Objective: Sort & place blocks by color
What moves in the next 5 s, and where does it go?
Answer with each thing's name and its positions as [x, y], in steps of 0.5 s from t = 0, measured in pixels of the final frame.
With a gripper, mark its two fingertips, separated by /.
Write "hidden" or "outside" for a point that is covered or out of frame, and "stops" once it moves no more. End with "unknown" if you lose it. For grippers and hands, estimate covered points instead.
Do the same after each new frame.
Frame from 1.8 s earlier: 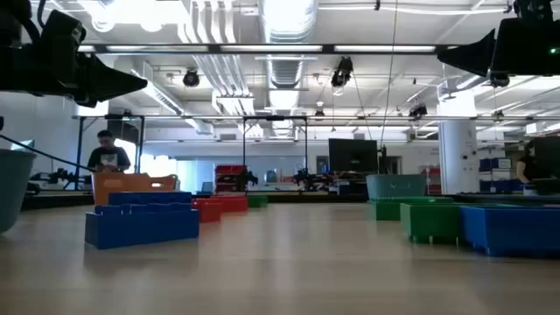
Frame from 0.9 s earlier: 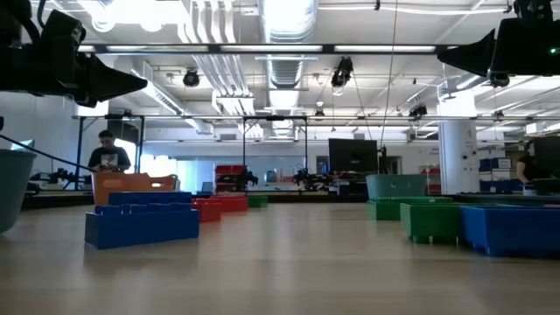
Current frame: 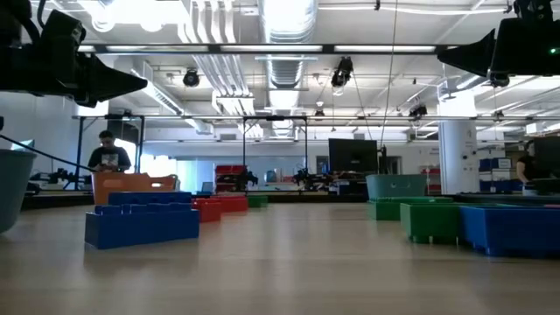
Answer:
robot's left gripper: [143, 88]/[143, 88] [143, 88]/[143, 88] [143, 88]/[143, 88] [143, 87]/[143, 87] [137, 38]/[137, 37] [123, 9]/[123, 8] [118, 3]/[118, 2] [120, 5]/[120, 4] [116, 0]/outside stops
robot's right gripper: [433, 70]/[434, 71] [433, 71]/[434, 71] [433, 70]/[434, 71] [433, 65]/[434, 76] [435, 46]/[433, 58] [420, 25]/[419, 38] [388, 21]/[389, 32] [386, 66]/[391, 77] [369, 73]/[376, 84] [348, 64]/[363, 77] [398, 124]/[428, 130]

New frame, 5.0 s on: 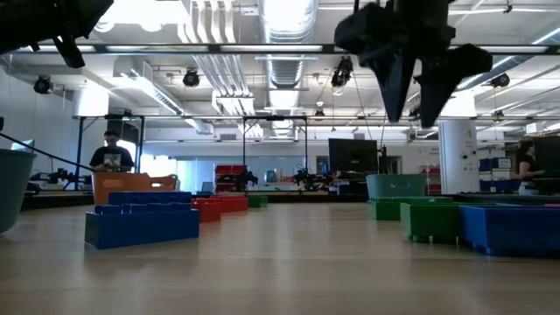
green building block: [430, 208] [430, 208] [430, 208] [430, 208] [430, 207] [390, 126] [271, 81] hidden hidden [157, 144] hidden
robot's right gripper: [398, 124]/[428, 130] [418, 169]/[447, 166] [426, 205]/[454, 198] [426, 220]/[448, 215] [428, 212]/[442, 210] [392, 130]/[405, 132] [267, 91]/[277, 97] [221, 99]/[230, 105] [183, 105]/[192, 110] [158, 135]/[167, 140] [151, 145]/[166, 154]

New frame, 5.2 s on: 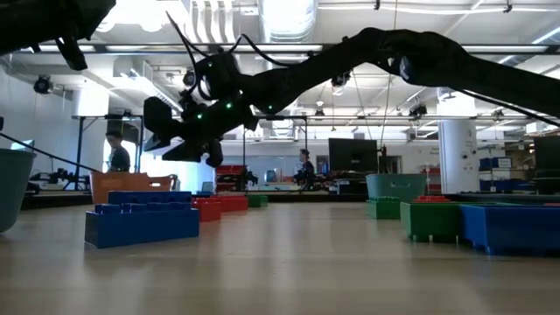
robot's left gripper: [117, 2]/[117, 2] [127, 15]/[127, 15] [158, 40]/[158, 39] [203, 47]/[203, 47] [211, 105]/[211, 105] [226, 150]/[227, 150] [216, 176]/[233, 175] [222, 194]/[241, 195] [220, 195]/[238, 198] [224, 204]/[239, 208] [224, 197]/[234, 198]
robot's right gripper: [151, 141]/[166, 150] [194, 99]/[208, 104] [243, 50]/[252, 59] [320, 20]/[321, 32] [374, 0]/[370, 14] outside/[389, 13] [393, 3]/[388, 17] stops

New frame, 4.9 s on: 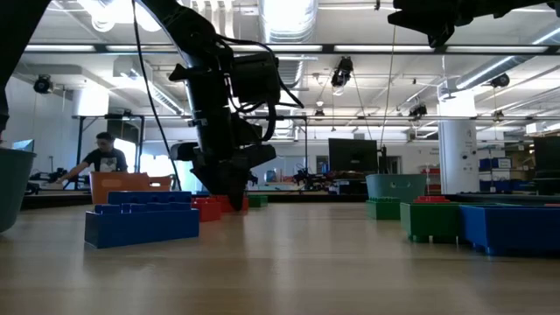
robot's left gripper: [225, 203]/[235, 205] [218, 131]/[223, 128] [12, 35]/outside outside outside [168, 85]/[167, 79] [230, 140]/[243, 140] [218, 174]/[240, 179] [215, 189]/[240, 194] [214, 201]/[238, 205] [220, 203]/[231, 204]

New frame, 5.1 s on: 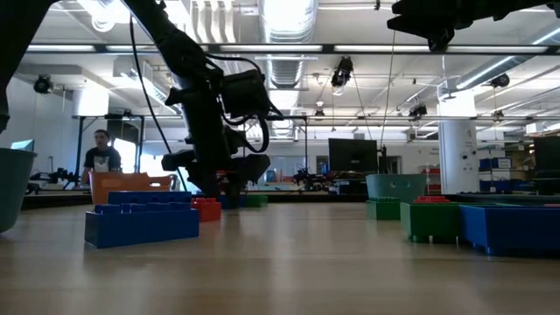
blue building block: [228, 202] [238, 163] [267, 55] [274, 8] [272, 0] hidden hidden hidden [346, 104] [378, 158] [384, 169]
robot's left gripper: [220, 203]/[231, 204] [231, 162]/[241, 162] [280, 47]/[287, 42] outside outside outside outside [264, 16]/outside [221, 53]/[238, 43] [222, 57]/[238, 48] [219, 66]/[236, 55]
robot's right gripper: [392, 10]/[387, 24] [392, 13]/[388, 26] outside/[367, 6] outside outside outside outside outside [364, 127]/[373, 125] [380, 172]/[389, 170] [380, 174]/[390, 172]

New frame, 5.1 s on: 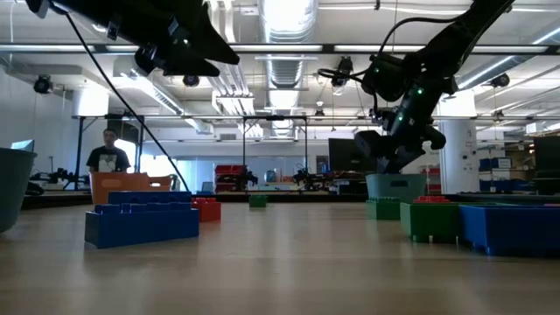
green building block: [257, 201] [257, 201] [257, 201] [257, 201] [257, 201] [257, 201] [258, 198] [259, 189] [261, 181] [233, 171] [161, 158]
robot's left gripper: [217, 70]/[235, 59] [218, 71]/[236, 58] [222, 63]/[241, 46] [247, 80]/[270, 65] [248, 139]/[273, 138] [243, 184]/[268, 186] [246, 195]/[271, 197] [248, 198]/[265, 199] [251, 197]/[263, 198] [221, 144]/[233, 146] [146, 143]/[158, 145]
robot's right gripper: [379, 174]/[390, 172] [377, 172]/[392, 170] [373, 132]/[388, 135] [372, 92]/[383, 100] [377, 83]/[386, 91] [378, 83]/[386, 90] [378, 83]/[386, 90] [378, 83]/[386, 90] [378, 83]/[386, 90] [380, 86]/[387, 93] [380, 90]/[388, 97]

